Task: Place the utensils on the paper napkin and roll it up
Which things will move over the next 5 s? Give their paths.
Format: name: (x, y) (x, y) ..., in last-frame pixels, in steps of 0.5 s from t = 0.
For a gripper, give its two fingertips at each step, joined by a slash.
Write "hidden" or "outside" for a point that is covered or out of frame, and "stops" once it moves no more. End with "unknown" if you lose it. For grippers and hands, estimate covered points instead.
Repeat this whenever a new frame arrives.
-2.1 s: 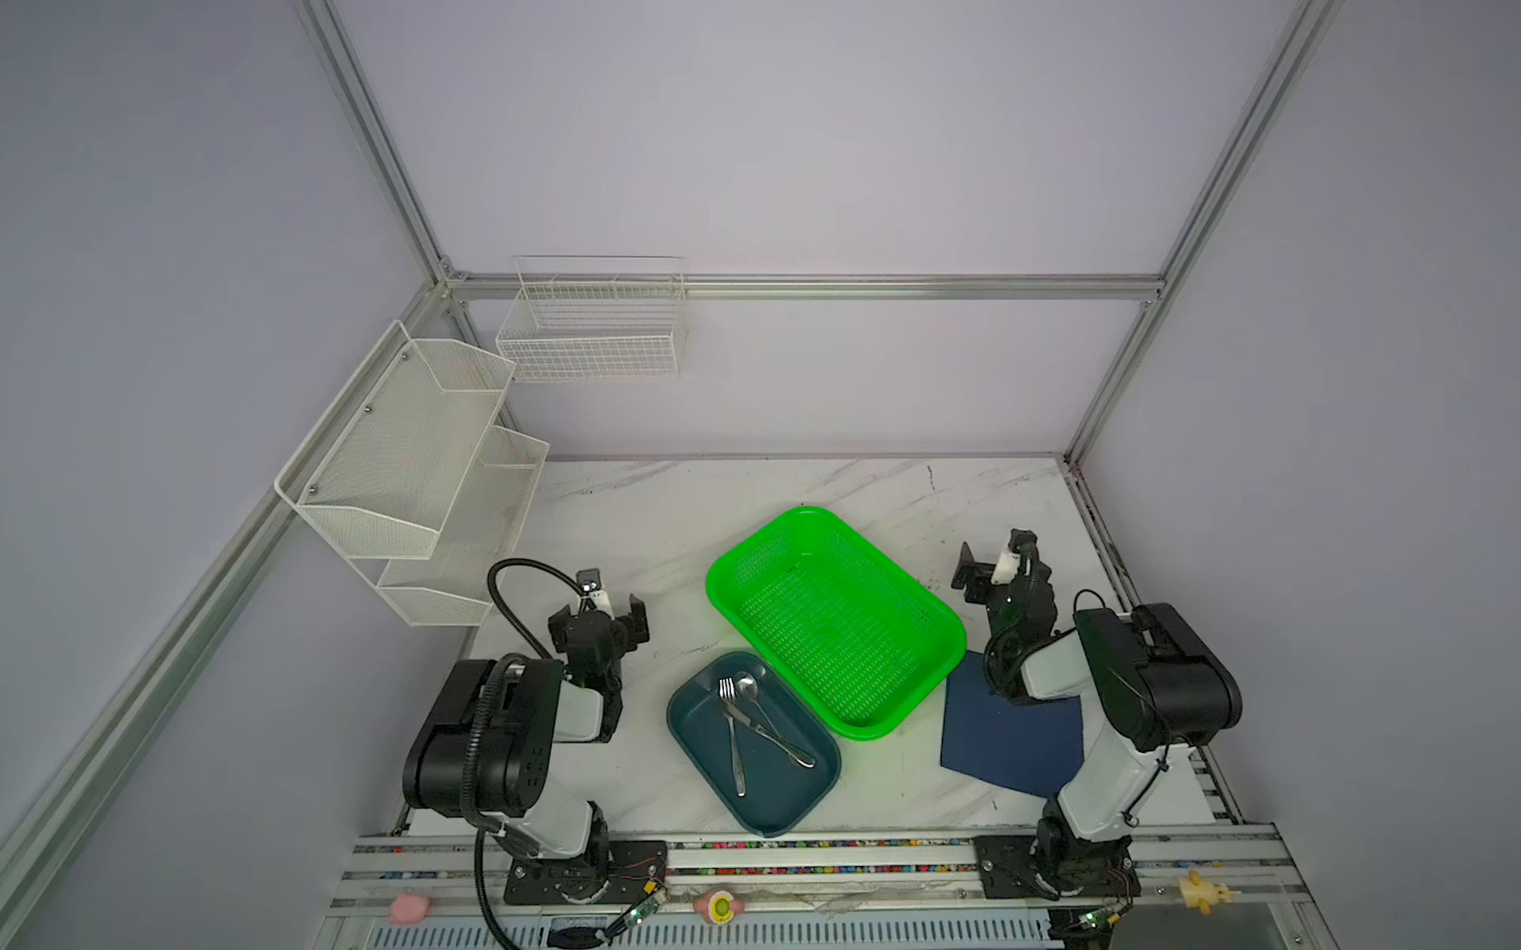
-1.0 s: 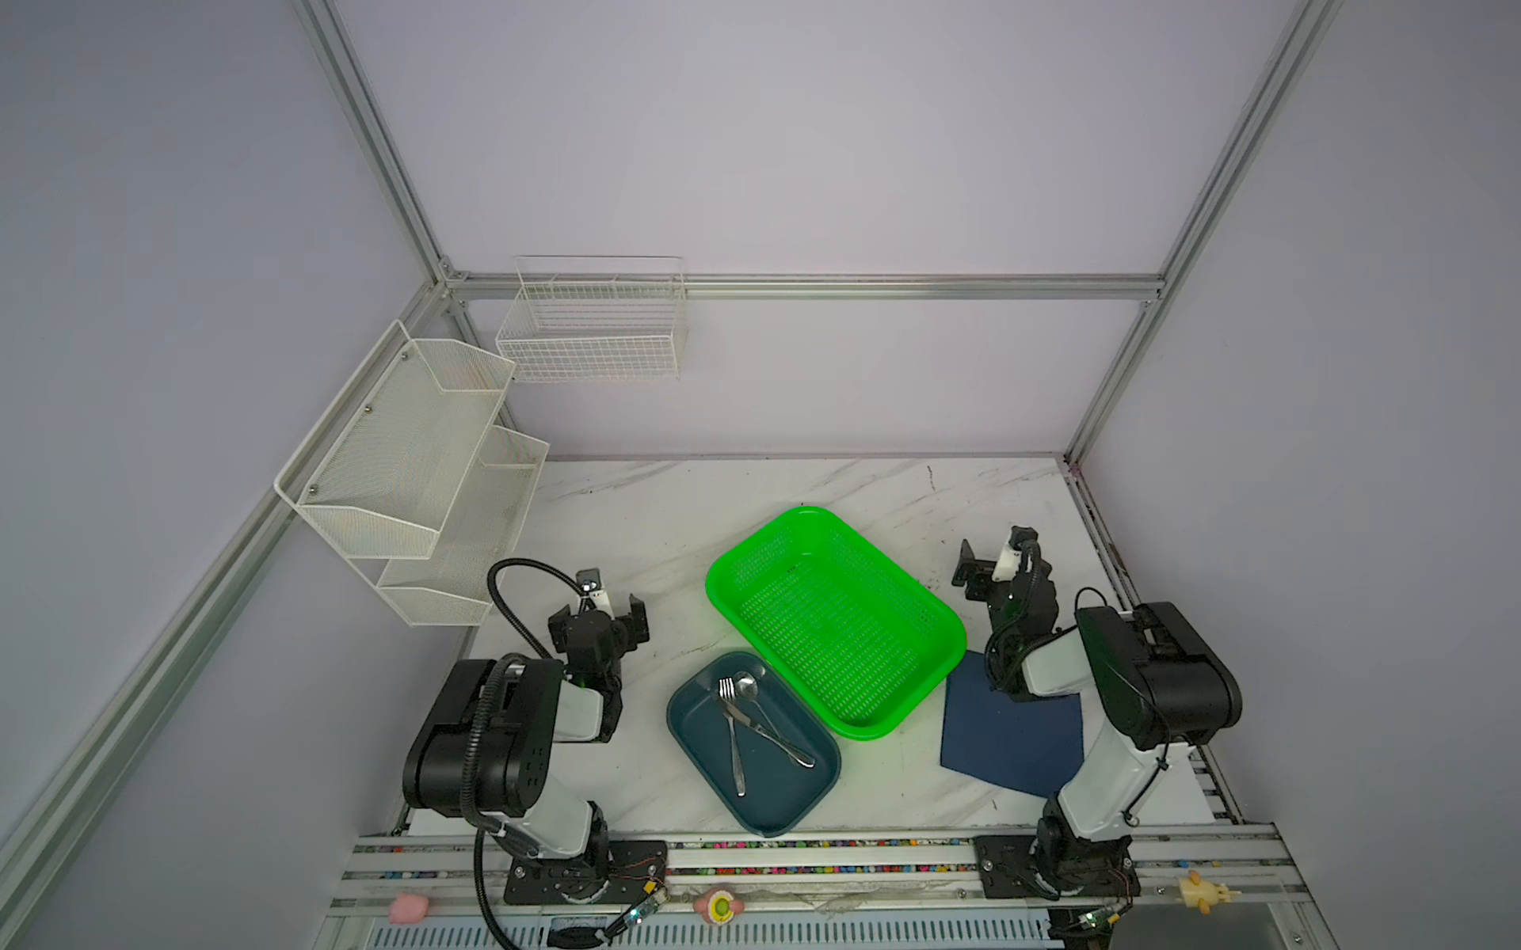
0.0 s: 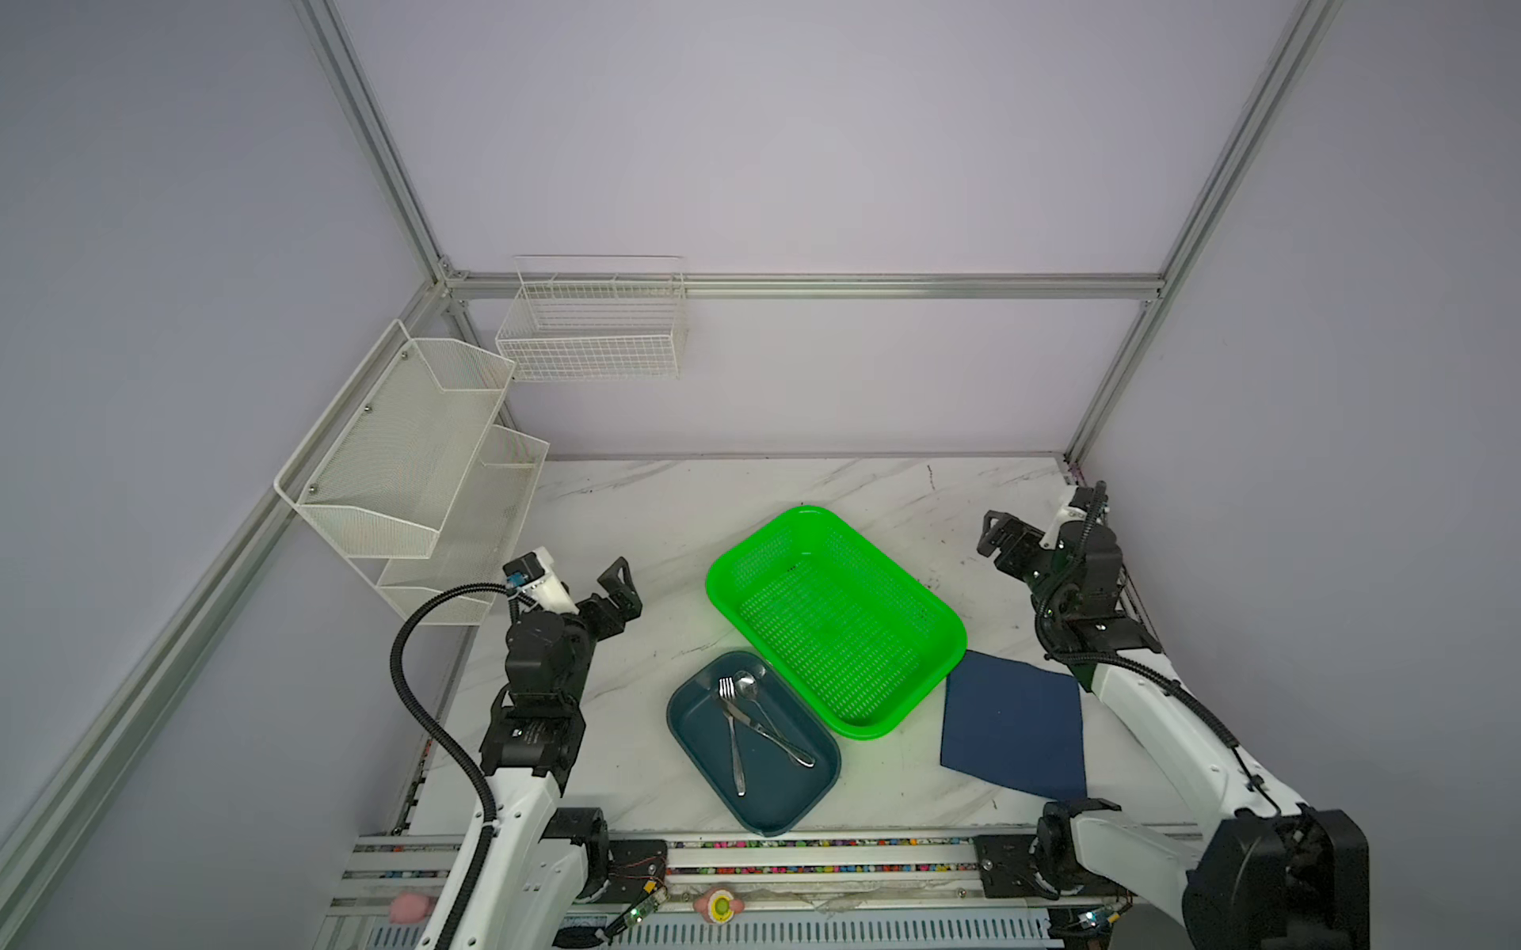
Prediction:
green plastic basket: (837, 620) (837, 620) (826, 607) (816, 594) (799, 575) (773, 556) (762, 553) (746, 549) (733, 540) stops
robot's left gripper: (567, 584)/(622, 561) (655, 634)/(695, 619) (697, 663)/(741, 649) (711, 614)/(756, 594) (708, 575)/(750, 550) (686, 548)/(724, 521) (676, 577)/(716, 549) (688, 583)/(723, 551) (672, 542)/(704, 508) (644, 534)/(683, 502) (622, 591)/(670, 561)
robot's right gripper: (989, 514)/(1038, 539) (948, 599)/(984, 622) (925, 636)/(955, 659) (892, 633)/(919, 658) (844, 599)/(868, 623) (841, 590)/(878, 606) (830, 572)/(861, 584) (790, 574)/(817, 587) (767, 566)/(793, 583) (786, 560)/(821, 574) (803, 684)/(835, 684)

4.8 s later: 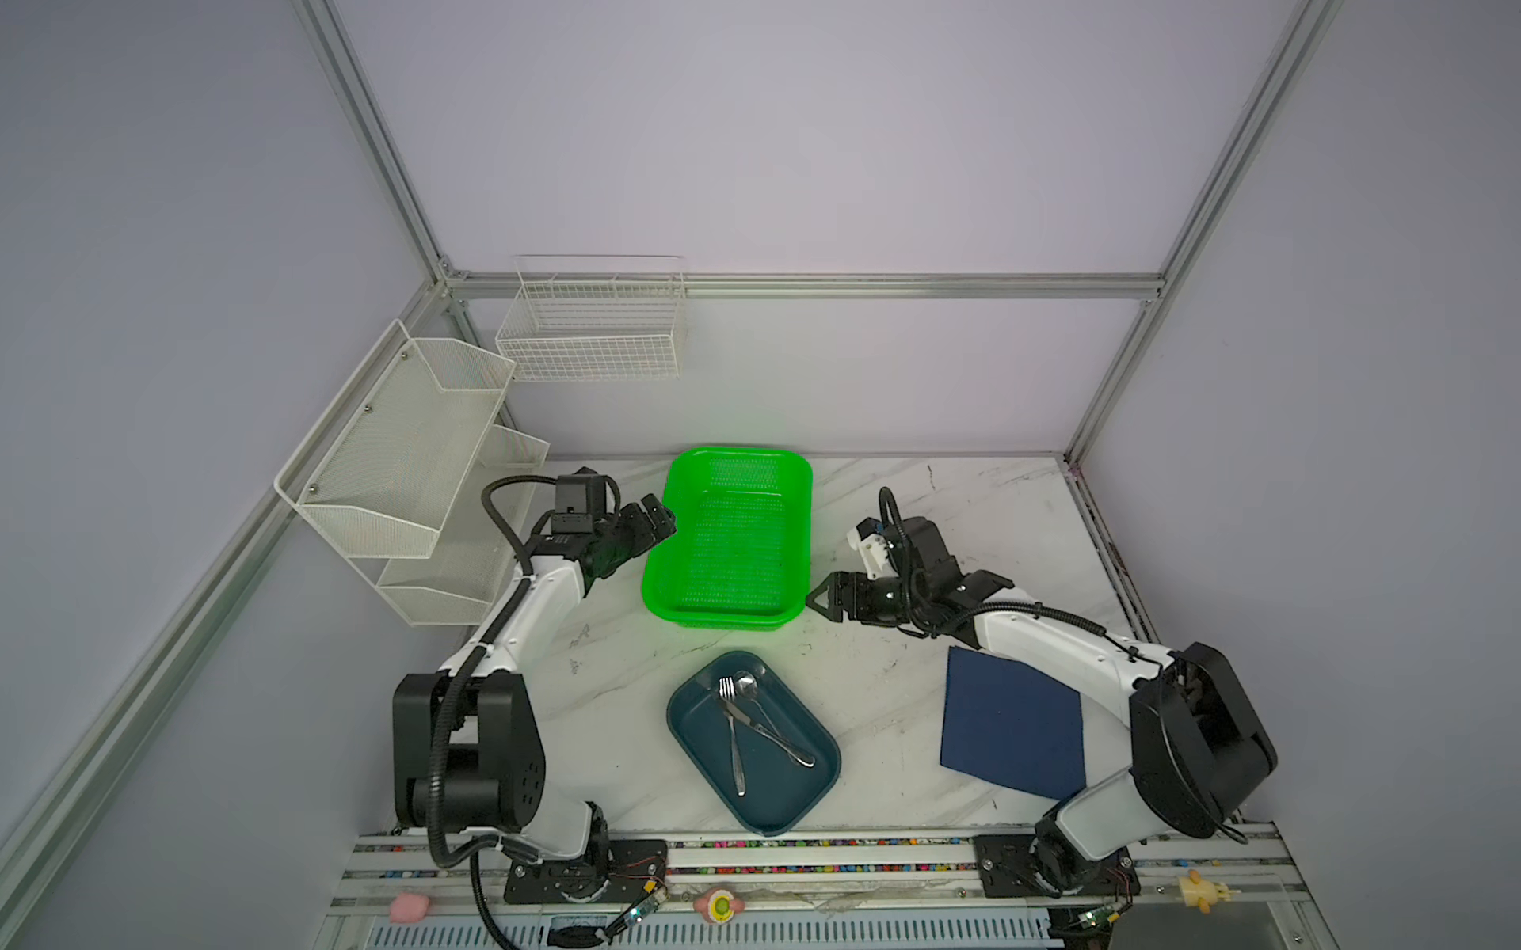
dark teal tray: (753, 741) (753, 741) (749, 735) (728, 703) (715, 684) stops
navy paper napkin: (1012, 724) (1012, 724) (1012, 724) (1012, 724) (1012, 724) (1012, 724) (998, 712) (929, 696) (907, 691) (915, 682) (935, 690)
metal knife: (756, 724) (756, 724) (754, 719) (748, 694) (744, 679) stops
metal fork: (732, 734) (732, 734) (731, 727) (727, 694) (725, 674) stops
metal spoon: (770, 720) (770, 720) (768, 715) (757, 694) (751, 682) stops
robot's left gripper: (628, 546)/(672, 515) (619, 625)/(669, 598) (616, 634)/(666, 606) (611, 641)/(663, 613) (617, 646)/(670, 623) (671, 653)/(721, 646) (688, 641)/(739, 641) (689, 633)/(741, 633) (730, 626)/(778, 632) (811, 645)/(859, 661) (880, 651)/(910, 660)
robot's right gripper: (806, 599)/(840, 604) (786, 721)/(814, 716) (782, 704)/(791, 704) (770, 684)/(775, 685) (763, 668)/(781, 674) (948, 650)/(965, 665) (938, 679)/(958, 690) (839, 677)/(858, 680) (882, 624)/(901, 628) (887, 628)/(904, 633) (955, 626)/(972, 640)

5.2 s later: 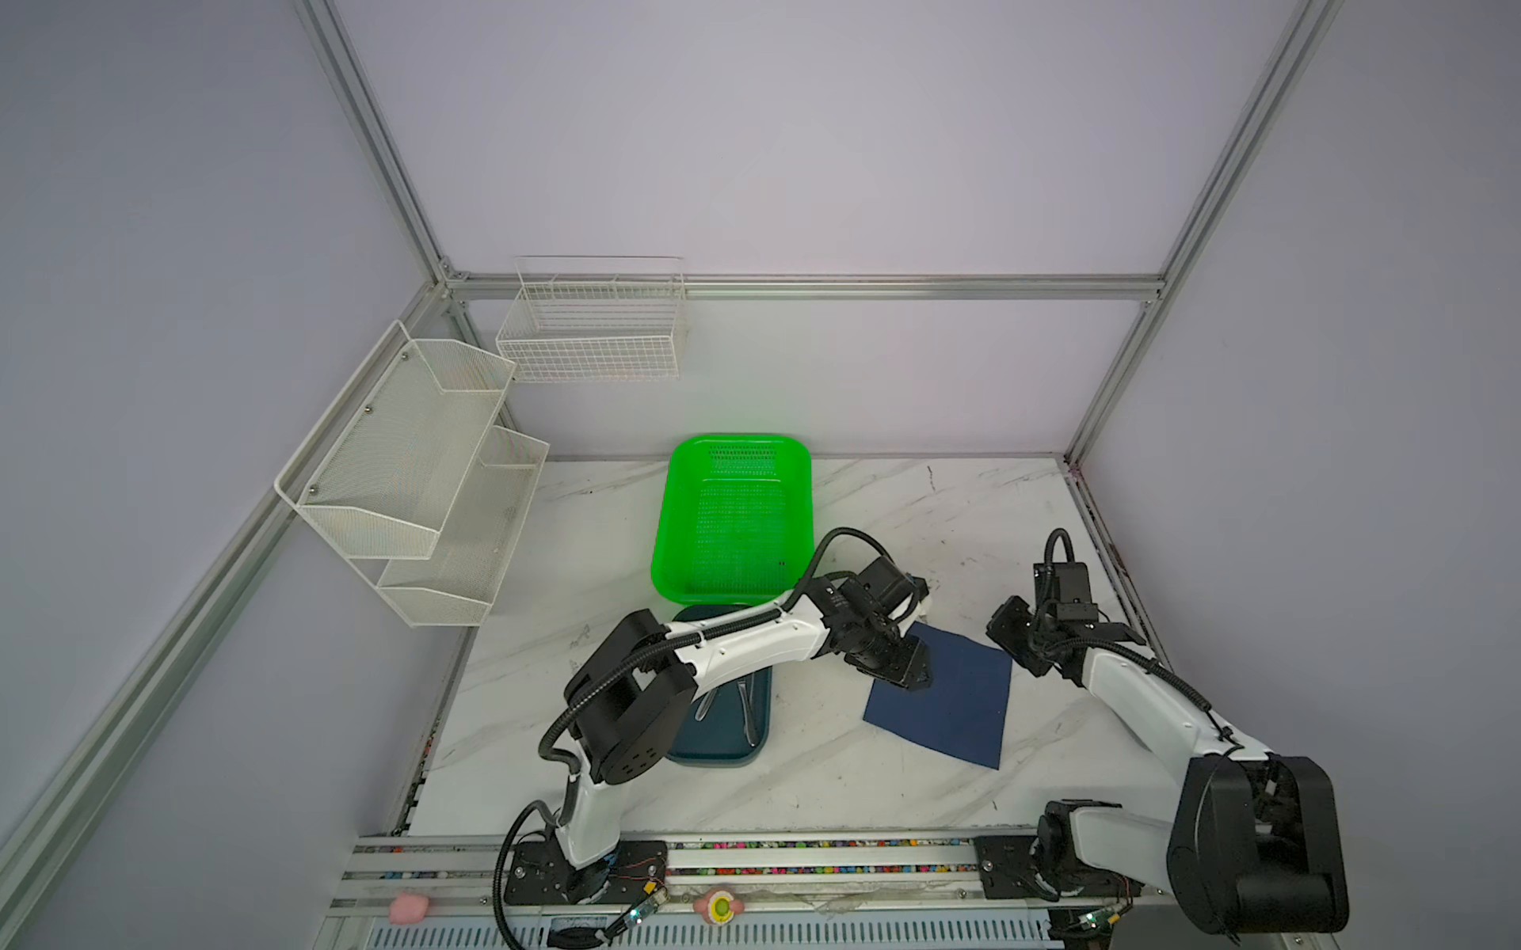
green plastic basket: (734, 520) (734, 520) (734, 520) (734, 520) (734, 520) (734, 520) (717, 510) stops
navy paper napkin: (943, 693) (943, 693) (937, 688) (927, 679) (903, 665) (889, 665) (887, 663) (882, 652) stops
robot's left gripper: (903, 671)/(930, 680) (891, 702)/(913, 710) (873, 705)/(895, 715) (855, 686)/(876, 695) (831, 657)/(849, 666) (818, 643)/(845, 656) (813, 594)/(844, 602) (815, 586)/(846, 592) (793, 634)/(826, 644) (772, 688)/(805, 698) (758, 669)/(791, 678)
robot's right gripper: (989, 623)/(1004, 637) (978, 638)/(993, 651) (972, 641)/(988, 655) (955, 646)/(971, 660) (940, 654)/(953, 667) (931, 663)/(943, 679) (931, 647)/(942, 662) (922, 635)/(935, 647) (889, 641)/(908, 649) (897, 616)/(916, 626) (903, 618)/(922, 629)

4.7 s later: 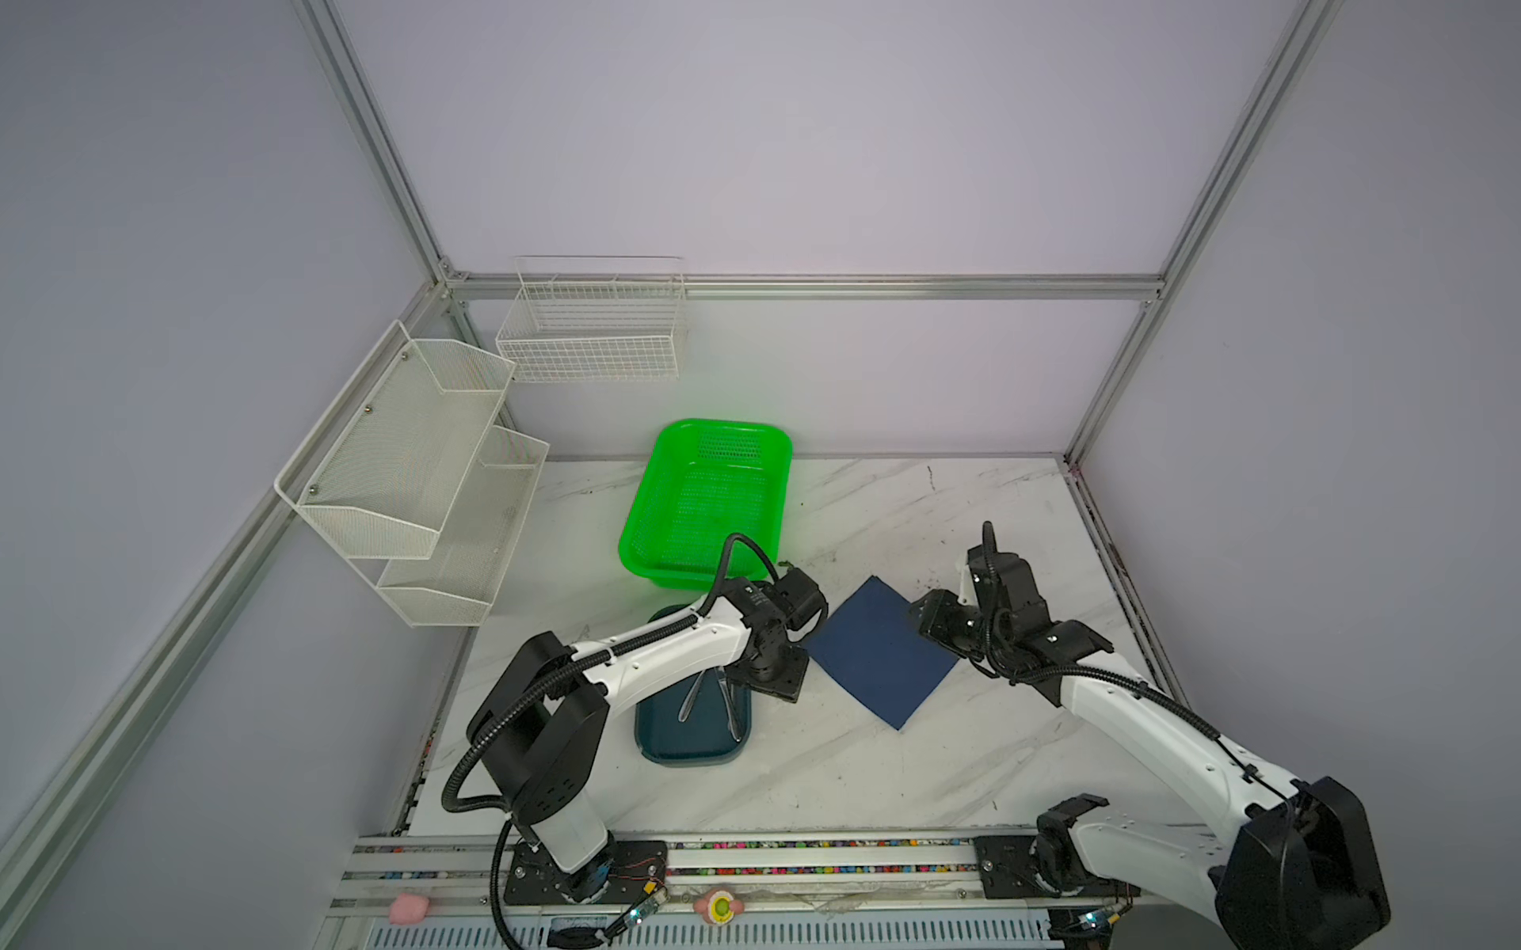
metal knife: (722, 679) (720, 679) (720, 679) (720, 679) (720, 679) (720, 678) (720, 675) (720, 671) (720, 668) (719, 662) (748, 657)
robot's left gripper: (760, 682)/(793, 692) (734, 638)/(763, 642) (692, 669)/(710, 666) (693, 655)/(708, 652) (706, 670)/(720, 665) (707, 678)/(719, 673) (714, 669)/(724, 664) (720, 664)/(724, 662) (722, 664)/(723, 663) (715, 646)/(716, 646) (728, 618)/(729, 618)
robot's right gripper: (904, 610)/(923, 621) (889, 621)/(908, 630) (793, 607)/(813, 604) (764, 607)/(782, 604) (765, 629)/(783, 631) (756, 651)/(773, 656) (754, 667)/(770, 672) (749, 670)/(766, 674) (750, 672)/(766, 676) (756, 651)/(772, 656) (807, 631)/(825, 638)

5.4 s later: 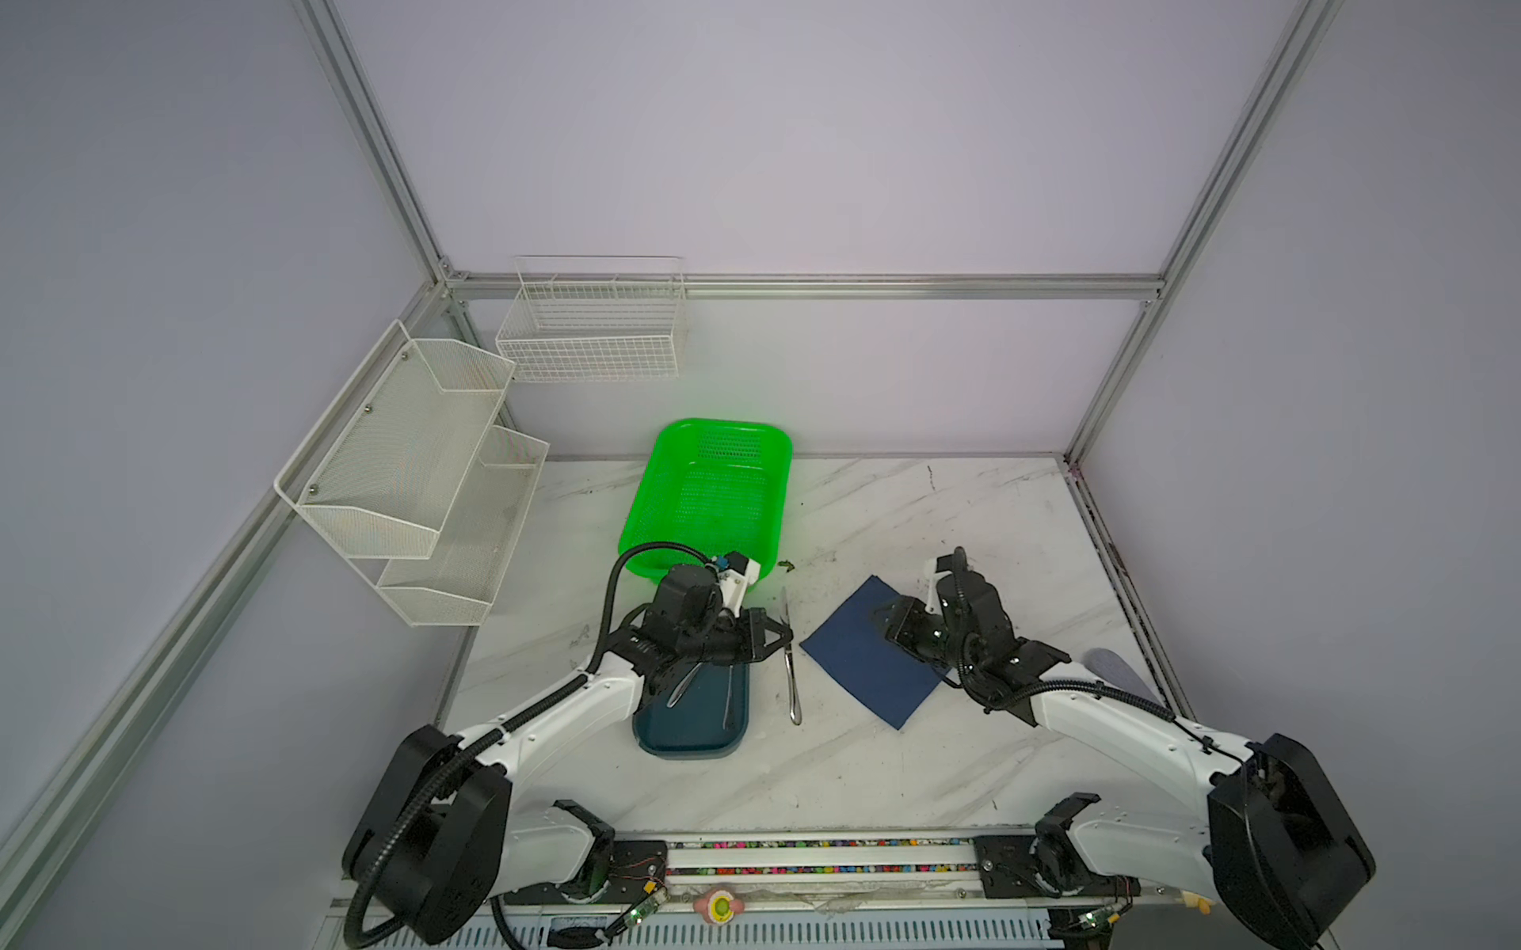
metal knife: (789, 655) (844, 637) (871, 634) (894, 632) stops
robot's left gripper: (790, 636)/(790, 636) (854, 613)/(855, 613) (885, 596)/(886, 596) (895, 612)/(895, 612) (894, 613)/(895, 613) (894, 611)/(895, 611) (890, 614)/(892, 613) (888, 610)/(893, 607) (876, 601)/(884, 598) (863, 617)/(869, 614) (861, 620)/(867, 618)
robot's right gripper: (870, 610)/(886, 620) (914, 613)/(928, 625) (923, 622)/(938, 633) (927, 626)/(943, 636) (917, 634)/(933, 644) (913, 638)/(929, 647) (913, 638)/(929, 647) (913, 638)/(929, 647) (904, 633)/(918, 642) (893, 612)/(906, 621) (886, 612)/(898, 620)

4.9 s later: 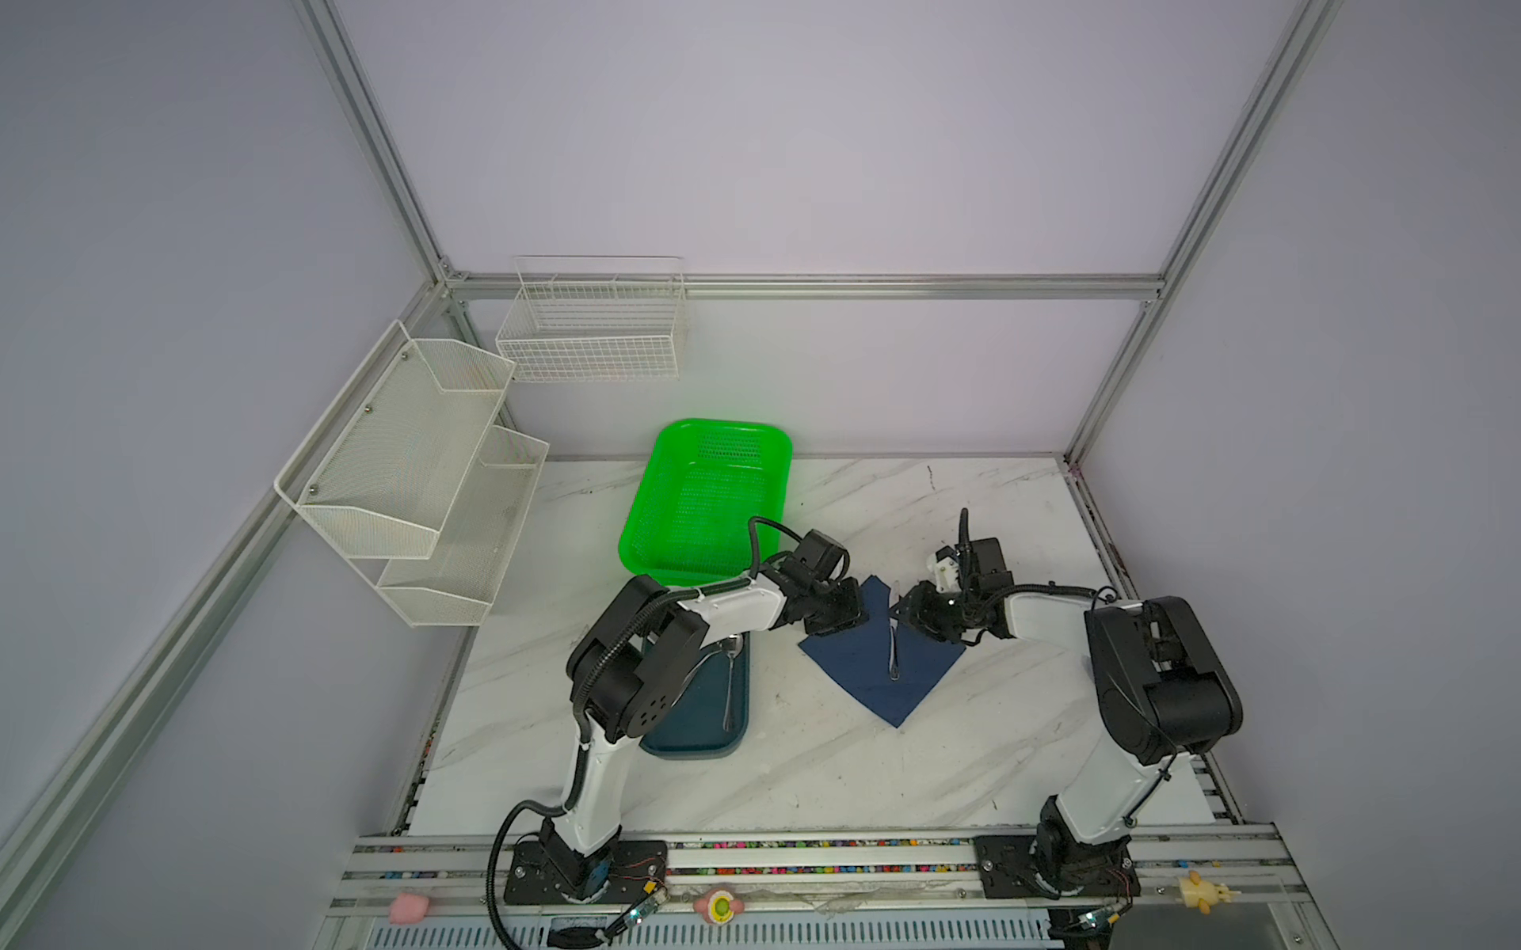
robot's left gripper: (861, 619)/(868, 617) (857, 630)/(862, 628) (853, 625)/(859, 623) (784, 573)/(798, 573) (703, 635)/(720, 631) (701, 672)/(715, 672) (692, 658)/(712, 661) (695, 661)/(711, 664) (704, 668)/(709, 669) stops
robot's right gripper: (888, 612)/(901, 620) (881, 608)/(894, 616) (881, 603)/(893, 610) (866, 572)/(877, 576) (774, 629)/(788, 627) (751, 639)/(768, 637) (753, 636)/(770, 633) (754, 639)/(772, 636) (766, 645)/(784, 641) (779, 639)/(799, 636) (784, 635)/(804, 633)

